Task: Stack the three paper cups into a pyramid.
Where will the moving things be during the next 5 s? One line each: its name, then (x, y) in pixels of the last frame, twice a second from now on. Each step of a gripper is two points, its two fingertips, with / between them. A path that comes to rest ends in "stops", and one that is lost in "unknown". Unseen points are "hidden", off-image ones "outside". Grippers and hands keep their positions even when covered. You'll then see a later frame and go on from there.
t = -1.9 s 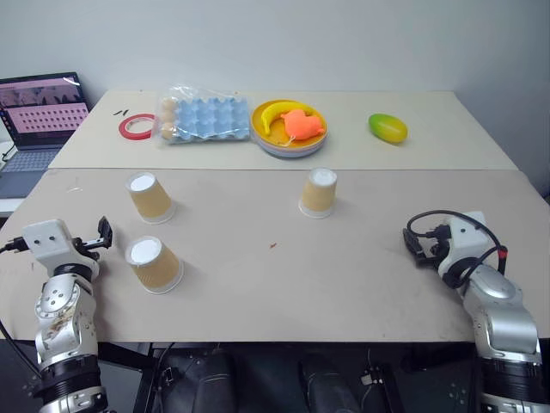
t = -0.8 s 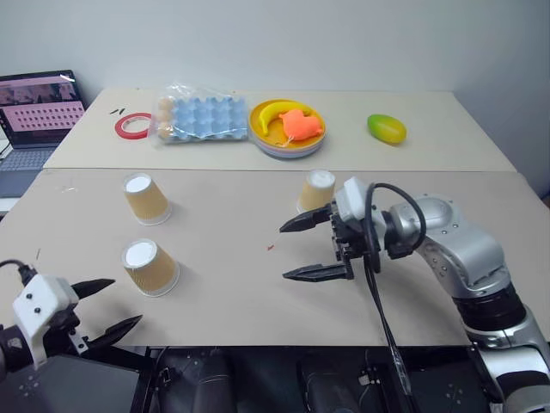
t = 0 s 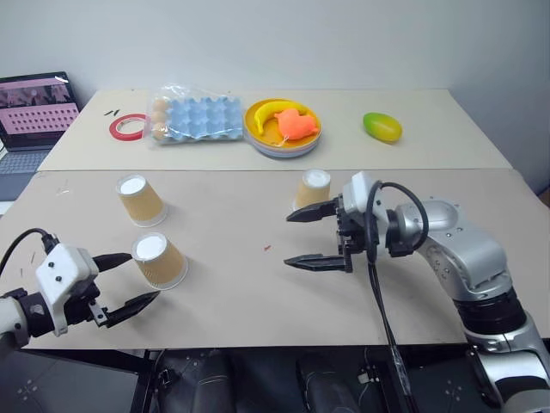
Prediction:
brown paper cup: (160, 261) (163, 259) (172, 261) (271, 216) (272, 230) (274, 244) stops
brown paper cup: (147, 199) (147, 199) (147, 199) (147, 199) (147, 199) (147, 199) (147, 199) (154, 197) (162, 192) (178, 203) (202, 225)
left gripper: (134, 256)/(161, 291) (156, 234)/(187, 268) (174, 244)/(192, 257) (270, 195)/(291, 219) (267, 186)/(286, 216) (264, 176)/(281, 214) (166, 184)/(213, 192) (130, 194)/(178, 193) (137, 177)/(178, 174) (164, 181)/(197, 186) (202, 201)/(224, 217)
right gripper: (284, 262)/(285, 219) (289, 255)/(294, 213) (295, 252)/(302, 210) (294, 243)/(306, 206) (297, 234)/(312, 200) (301, 226)/(318, 193) (300, 223)/(317, 192) (294, 226)/(310, 195) (299, 219)/(316, 188) (304, 217)/(323, 186) (309, 216)/(329, 186)

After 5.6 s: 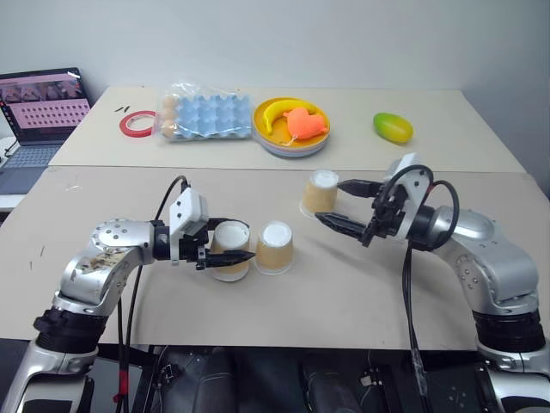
brown paper cup: (318, 194) (318, 194) (318, 194) (318, 194) (317, 193) (311, 193) (303, 169) (242, 198) (242, 208) (244, 218) (246, 220)
left gripper: (248, 225)/(256, 255) (237, 207)/(248, 240) (222, 185)/(236, 222) (185, 183)/(206, 215) (188, 217)/(210, 251) (195, 228)/(217, 265) (194, 233)/(216, 270) (201, 234)/(221, 273) (200, 236)/(220, 273) (199, 236)/(220, 273) (186, 243)/(210, 277)
right gripper: (315, 214)/(337, 185) (320, 212)/(341, 186) (324, 212)/(344, 190) (318, 205)/(339, 186) (309, 199)/(330, 181) (301, 195)/(321, 178) (297, 173)/(316, 157) (238, 212)/(250, 169) (238, 221)/(248, 181) (241, 219)/(248, 177) (273, 170)/(280, 134)

